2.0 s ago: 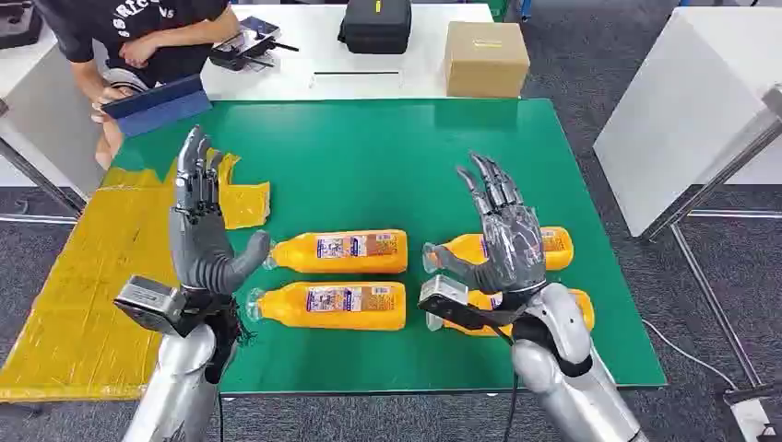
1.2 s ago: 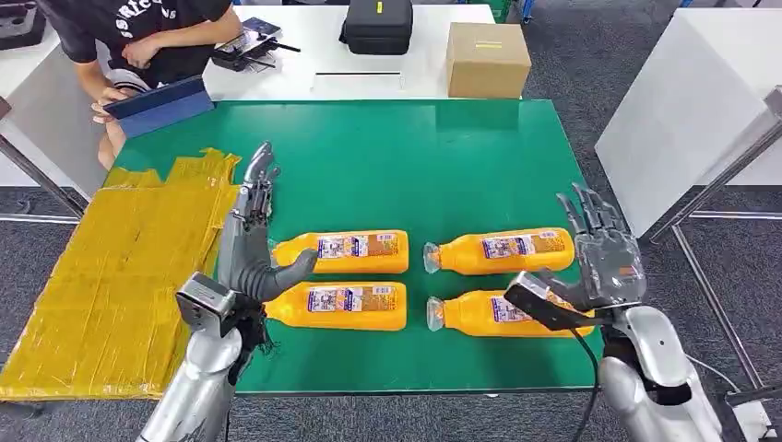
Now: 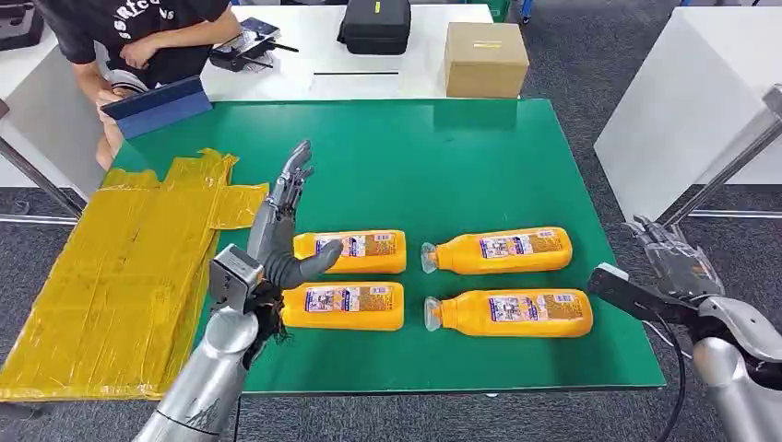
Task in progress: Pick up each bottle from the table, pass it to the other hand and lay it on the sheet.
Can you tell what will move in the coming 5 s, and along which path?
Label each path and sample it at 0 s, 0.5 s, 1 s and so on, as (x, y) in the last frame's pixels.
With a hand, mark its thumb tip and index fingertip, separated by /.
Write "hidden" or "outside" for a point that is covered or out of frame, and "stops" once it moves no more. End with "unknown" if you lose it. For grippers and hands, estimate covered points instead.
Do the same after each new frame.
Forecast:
left robot hand: (337, 244)/(307, 142) (347, 246)/(317, 143) (353, 247)/(321, 144) (349, 244)/(318, 144) (346, 244)/(314, 144) (304, 225)/(262, 130) (263, 207)/(210, 116) (237, 195)/(178, 107) (239, 196)/(178, 109) (239, 196)/(177, 112) (232, 193)/(172, 113)
right robot hand: (611, 287)/(627, 223) (580, 292)/(587, 221) (560, 288)/(561, 210) (544, 293)/(539, 215) (533, 300)/(527, 222) (535, 312)/(532, 239) (537, 323)/(538, 255) (534, 328)/(537, 265) (524, 328)/(522, 269) (517, 331)/(513, 277) (521, 334)/(517, 281)

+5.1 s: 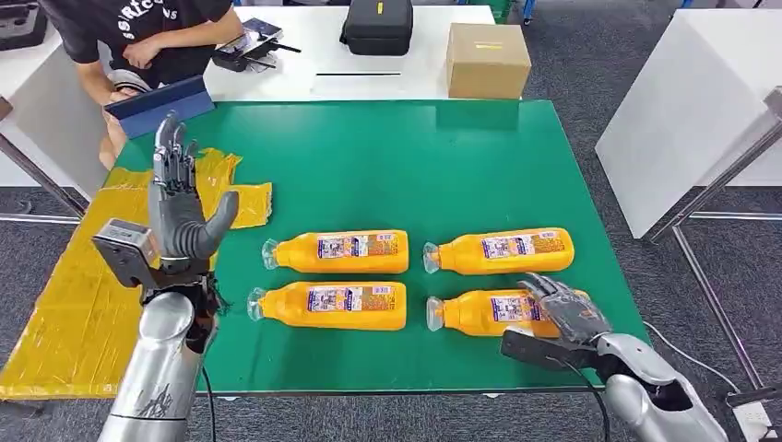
orange juice bottle: (514, 313) (514, 313) (514, 313) (513, 311) (511, 307) (508, 304) (499, 258) (490, 213) (453, 181) (372, 168) (324, 168)
left robot hand: (231, 193)/(171, 114) (229, 189)/(172, 115) (229, 189)/(174, 118) (227, 191)/(172, 121) (226, 193)/(170, 124) (225, 194)/(169, 127) (242, 197)/(190, 125) (259, 201)/(211, 123) (277, 201)/(233, 118) (299, 197)/(258, 108) (317, 200)/(277, 111)
right robot hand: (523, 335)/(518, 282) (530, 335)/(531, 282) (531, 335)/(535, 281) (528, 333)/(533, 280) (524, 332)/(529, 280) (519, 330)/(525, 281) (504, 292)/(521, 242) (488, 255)/(516, 204) (447, 227)/(480, 175) (367, 216)/(399, 160) (328, 219)/(356, 158)
human hand on the left: (128, 95)/(116, 109) (127, 95)/(116, 109) (122, 96)/(111, 115) (148, 81)/(142, 98) (196, 55)/(199, 61) (244, 29)/(255, 24) (199, 51)/(202, 53) (154, 73)/(149, 82) (128, 86)/(118, 100) (129, 89)/(119, 101) (138, 86)/(125, 99)
human hand on the right: (126, 46)/(128, 60) (126, 46)/(128, 60) (126, 46)/(128, 60) (150, 43)/(156, 54) (191, 38)/(202, 44) (232, 33)/(248, 34) (194, 37)/(204, 43) (155, 41)/(160, 52) (134, 45)/(136, 59) (139, 48)/(142, 63) (140, 49)/(142, 63)

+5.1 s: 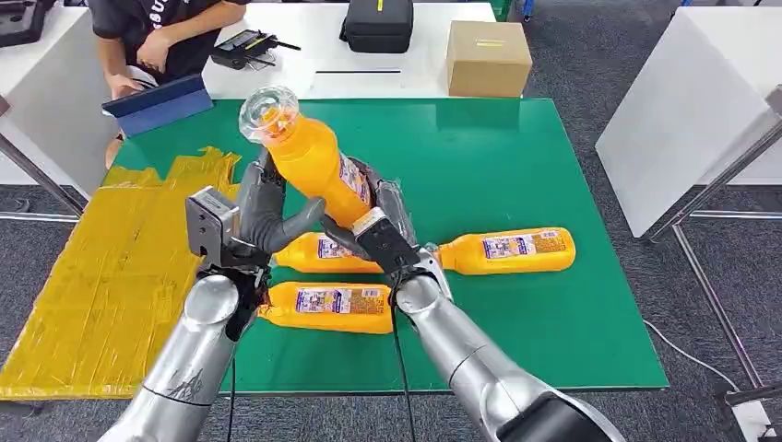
orange juice bottle: (316, 168) (301, 176) (299, 188) (298, 187) (290, 177) (286, 171) (282, 173) (278, 180) (278, 184) (264, 183) (227, 180)
left robot hand: (320, 201)/(281, 112) (319, 190)/(293, 105) (316, 190)/(291, 105) (313, 189)/(288, 104) (310, 184)/(288, 96) (307, 180)/(284, 92) (303, 181)/(287, 108) (298, 187)/(294, 136) (297, 191)/(295, 143) (289, 193)/(284, 143) (269, 194)/(253, 141)
right robot hand: (323, 220)/(349, 159) (310, 231)/(332, 170) (303, 244)/(328, 184) (303, 238)/(323, 175) (296, 230)/(315, 153) (294, 224)/(311, 146) (290, 227)/(305, 149) (285, 234)/(298, 151) (286, 241)/(297, 154) (306, 246)/(320, 155) (343, 249)/(376, 157)

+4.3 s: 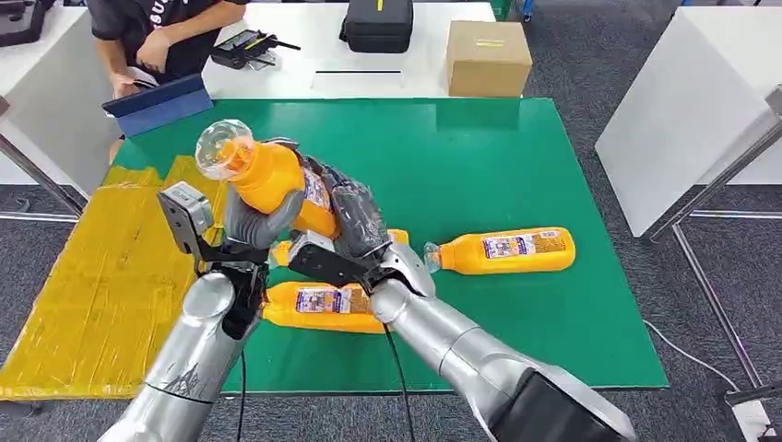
orange juice bottle: (279, 184) (242, 181) (205, 178) (185, 182) (189, 196) (193, 210) (209, 199) (233, 172) stops
left robot hand: (297, 193)/(297, 144) (277, 194)/(265, 142) (257, 195)/(234, 139) (242, 201)/(215, 143) (233, 215)/(214, 154) (225, 230)/(214, 166) (228, 233)/(213, 166) (240, 229)/(213, 159) (257, 218)/(214, 148) (266, 212)/(215, 142) (266, 211)/(216, 141)
right robot hand: (291, 245)/(298, 154) (328, 248)/(354, 156) (365, 250)/(409, 159) (401, 253)/(457, 164) (434, 258)/(495, 175) (468, 262)/(533, 185) (486, 262)/(544, 188) (493, 259)/(537, 186) (525, 249)/(551, 185) (539, 250)/(550, 189) (537, 259)/(536, 198)

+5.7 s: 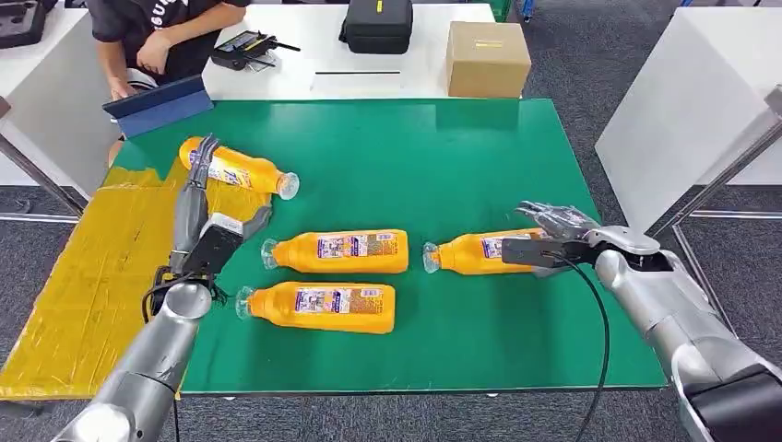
orange juice bottle: (503, 252) (502, 254) (501, 258) (500, 264) (496, 263) (461, 220) (457, 193) (414, 176) (330, 169) (304, 172) (278, 191)
left robot hand: (268, 209)/(216, 139) (267, 216)/(215, 148) (267, 218)/(216, 151) (268, 220)/(216, 151) (265, 221)/(215, 153) (276, 243)/(235, 171) (289, 246)/(250, 169) (309, 240)/(283, 166) (323, 223)/(307, 157) (311, 211)/(294, 146) (300, 208)/(284, 143)
right robot hand: (535, 271)/(517, 210) (529, 275)/(512, 226) (527, 280)/(514, 235) (525, 286)/(518, 242) (522, 286)/(517, 242) (486, 259)/(496, 201) (478, 244)/(492, 179) (428, 231)/(450, 164) (345, 226)/(367, 154) (324, 229)/(342, 159) (303, 245)/(319, 175)

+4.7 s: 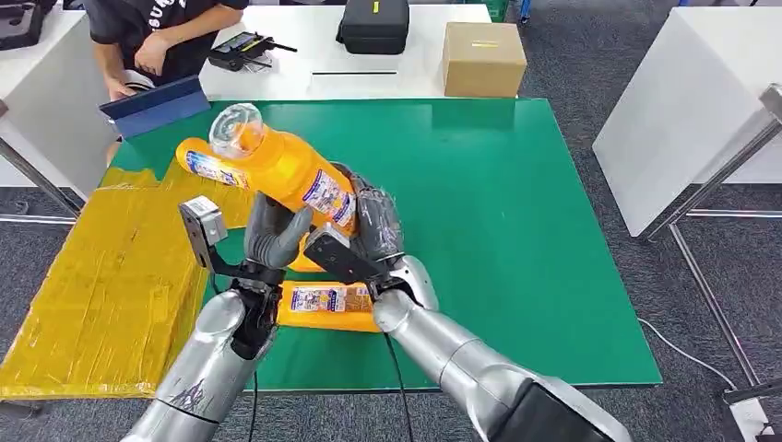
orange juice bottle: (293, 175) (268, 201) (262, 206) (260, 207) (258, 208) (215, 204) (179, 192) (189, 183) (189, 221) (175, 233) (167, 247)
left robot hand: (308, 209)/(288, 144) (295, 208)/(281, 143) (288, 211)/(288, 156) (289, 214)/(290, 167) (290, 216)/(291, 178) (233, 234)/(224, 164) (204, 232)/(200, 157) (222, 221)/(224, 161) (220, 250)/(225, 201) (205, 259)/(208, 211) (198, 271)/(199, 223)
right robot hand: (316, 232)/(334, 164) (295, 254)/(309, 182) (288, 258)/(298, 187) (291, 260)/(290, 184) (293, 263)/(281, 182) (339, 270)/(368, 184) (406, 282)/(466, 202) (458, 292)/(535, 220) (458, 298)/(532, 225) (455, 300)/(524, 227) (448, 306)/(515, 232)

